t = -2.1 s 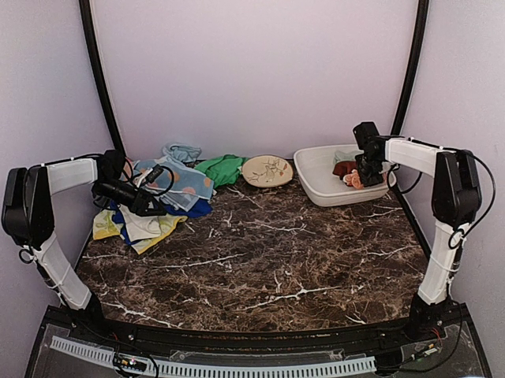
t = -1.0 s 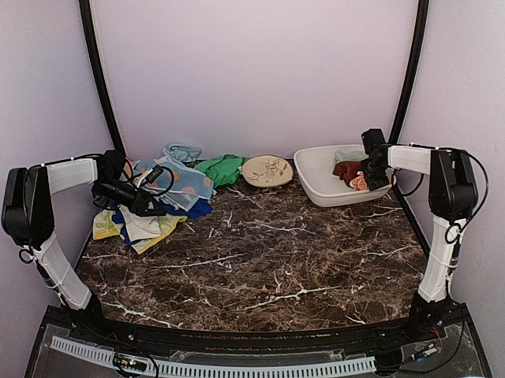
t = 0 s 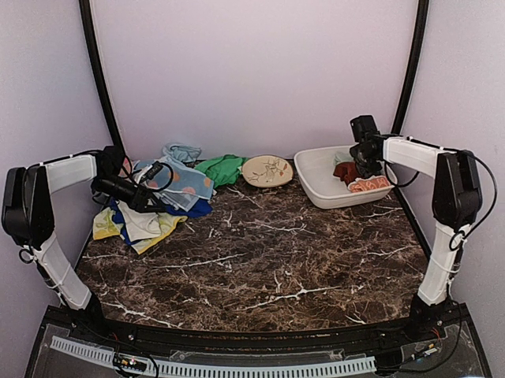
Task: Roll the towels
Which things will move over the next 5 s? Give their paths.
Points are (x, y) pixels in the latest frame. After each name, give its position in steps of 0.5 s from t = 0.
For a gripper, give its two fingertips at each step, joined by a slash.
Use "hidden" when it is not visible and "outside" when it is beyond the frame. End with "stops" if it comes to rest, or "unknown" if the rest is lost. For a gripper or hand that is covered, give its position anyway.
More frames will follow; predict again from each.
cream embroidered towel: (139, 217) (139, 215) (139, 214) (139, 214) (139, 214) (146, 205) (167, 180) (185, 171) (175, 152) (196, 188) (257, 287)
blue polka-dot towel: (173, 179) (173, 179) (173, 179) (173, 179) (173, 179) (173, 179) (175, 181) (191, 200) (204, 219) stops
robot's left gripper: (160, 206)/(164, 209) (137, 196)/(144, 198) (117, 200)/(124, 201) (123, 201)/(130, 201) (125, 219)/(134, 219) (141, 208)/(141, 208) (158, 161)/(158, 161) (175, 121)/(175, 121) (156, 78)/(157, 79) (203, 129)/(203, 129) (258, 188)/(255, 202)
robot's right gripper: (361, 156)/(368, 170) (352, 158)/(365, 173) (317, 150)/(342, 164) (227, 201)/(257, 194) (216, 225)/(245, 212) (220, 235)/(249, 221) (225, 228)/(254, 214) (248, 202)/(281, 189) (266, 198)/(299, 188) (278, 203)/(310, 196) (299, 194)/(332, 191)

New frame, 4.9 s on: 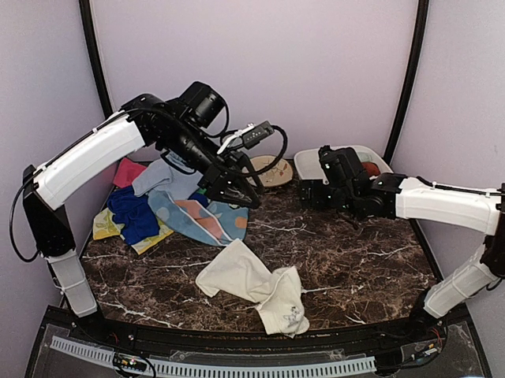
cream embroidered towel: (256, 287) (260, 291) (260, 291) (260, 291) (260, 291) (259, 289) (257, 286) (255, 284) (234, 262) (226, 255) (226, 255)
blue polka-dot towel: (200, 218) (200, 218) (200, 218) (186, 199) (177, 189) stops
robot's left gripper: (262, 191)/(257, 204) (187, 229)/(189, 246) (190, 219)/(191, 229) (167, 169)/(168, 170) (156, 161)/(169, 178) (210, 219)/(216, 225) (221, 232)/(224, 232) (224, 236)/(224, 235) (209, 216)/(209, 216) (197, 217)/(198, 217) (196, 218)/(197, 219)
robot's right gripper: (299, 191)/(332, 189) (291, 208)/(322, 204) (276, 242)/(304, 234) (251, 263)/(272, 254) (244, 257)/(244, 257) (241, 250)/(241, 250) (236, 246)/(236, 246) (233, 244)/(233, 244) (239, 247)/(257, 236) (229, 318)/(236, 291) (230, 292)/(234, 273)

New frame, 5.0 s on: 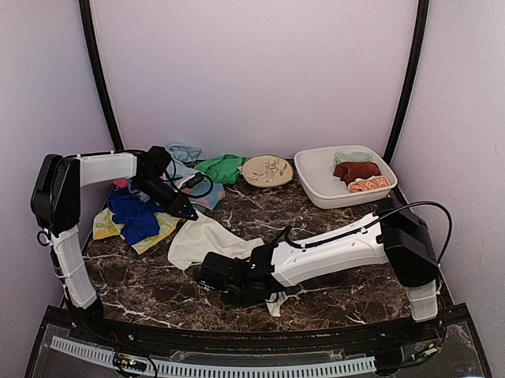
cream embroidered towel: (226, 255) (226, 255) (226, 253) (226, 249) (230, 241) (238, 237) (247, 252) (248, 256) (246, 249) (240, 249) (240, 259)
robot's left gripper: (196, 218)/(196, 219) (195, 218)/(195, 218) (195, 218)/(195, 218) (193, 215)/(194, 215) (184, 187)/(184, 188) (157, 173)/(158, 174) (161, 210)/(162, 211) (177, 212)/(177, 212) (175, 210)/(176, 211) (171, 211)/(172, 211) (167, 223)/(167, 224)
robot's right gripper: (230, 292)/(234, 273) (226, 293)/(233, 277) (234, 281)/(235, 281) (246, 252)/(246, 252) (292, 221)/(292, 221) (346, 207)/(346, 207) (339, 217)/(339, 217) (330, 218)/(330, 218) (320, 207)/(320, 207) (323, 219)/(323, 219) (321, 232)/(321, 232)

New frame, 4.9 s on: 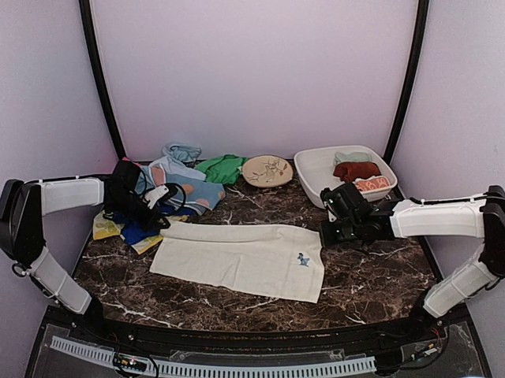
cream embroidered towel: (241, 259) (239, 258) (237, 257) (237, 256) (237, 255) (238, 248) (239, 242) (239, 244) (240, 258) (240, 266) (240, 268)
robot's left gripper: (167, 224)/(168, 225) (165, 218)/(165, 218) (166, 215)/(166, 216) (167, 214)/(167, 215) (167, 216)/(168, 216) (166, 212)/(167, 212) (168, 201)/(168, 202) (168, 207)/(169, 208) (163, 230)/(164, 231) (159, 237)/(161, 241) (154, 235)/(156, 241)
robot's right gripper: (323, 231)/(323, 231) (327, 226)/(327, 226) (316, 225)/(335, 222) (314, 232)/(326, 230) (313, 231)/(318, 230) (322, 218)/(322, 218) (322, 208)/(322, 208) (326, 212)/(326, 212) (328, 247)/(328, 247) (328, 257)/(328, 257) (318, 281)/(329, 275)

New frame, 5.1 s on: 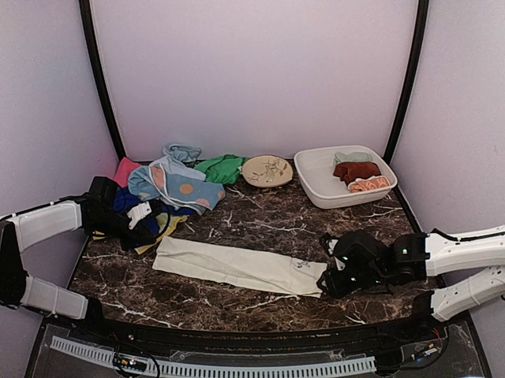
cream embroidered towel: (240, 268) (240, 268) (240, 268) (240, 268) (241, 266) (241, 265) (241, 265) (256, 263) (263, 262) stops
robot's left gripper: (152, 235)/(154, 241) (158, 233)/(160, 241) (166, 245)/(168, 251) (164, 244)/(166, 249) (163, 243)/(165, 248) (163, 241)/(165, 248) (166, 233)/(169, 241) (177, 257)/(179, 265) (182, 256)/(184, 267) (183, 246)/(186, 258) (183, 254)/(185, 264)
robot's right gripper: (318, 283)/(330, 277) (320, 282)/(337, 277) (314, 268)/(328, 270) (320, 266)/(325, 268) (327, 256)/(327, 256) (331, 241)/(339, 245) (305, 261)/(309, 262) (321, 250)/(331, 252) (329, 240)/(355, 243) (334, 247)/(349, 250) (340, 247)/(341, 247)

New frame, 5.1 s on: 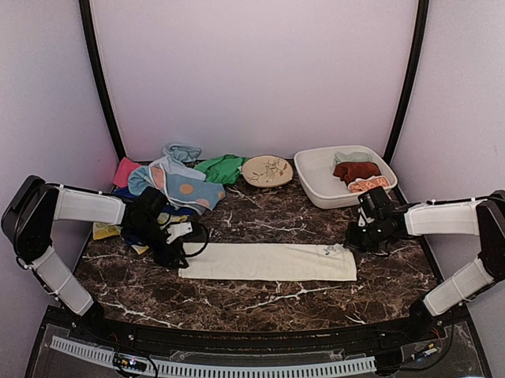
cream embroidered towel: (267, 262) (279, 259) (263, 259) (247, 258) (243, 258) (240, 259) (236, 261) stops
robot's left gripper: (185, 256)/(187, 266) (181, 238)/(183, 249) (168, 242)/(172, 253) (167, 241)/(171, 252) (167, 241)/(171, 252) (167, 241)/(170, 252) (167, 241)/(170, 252) (173, 238)/(176, 247) (198, 247)/(202, 253) (203, 249)/(207, 252) (201, 244)/(205, 247)
robot's right gripper: (346, 244)/(346, 244) (351, 228)/(352, 228) (294, 232)/(295, 232) (248, 227)/(249, 227) (234, 228)/(234, 228) (223, 234)/(224, 234) (205, 226)/(213, 233) (230, 218)/(239, 225) (238, 238)/(252, 244) (237, 245)/(247, 247) (235, 248)/(242, 249)

